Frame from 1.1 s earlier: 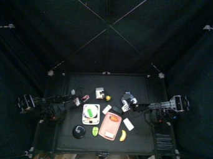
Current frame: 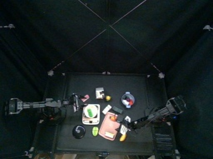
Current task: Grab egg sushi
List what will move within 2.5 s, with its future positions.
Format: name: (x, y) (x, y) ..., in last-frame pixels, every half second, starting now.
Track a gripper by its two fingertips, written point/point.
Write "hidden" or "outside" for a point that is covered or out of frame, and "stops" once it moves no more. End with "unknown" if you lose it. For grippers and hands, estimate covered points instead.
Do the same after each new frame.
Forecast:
robot's right gripper: (116, 130)/(119, 123) (109, 137)/(111, 129) (109, 139)/(111, 131) (109, 139)/(111, 131) (109, 138)/(111, 131) (110, 135)/(112, 130)

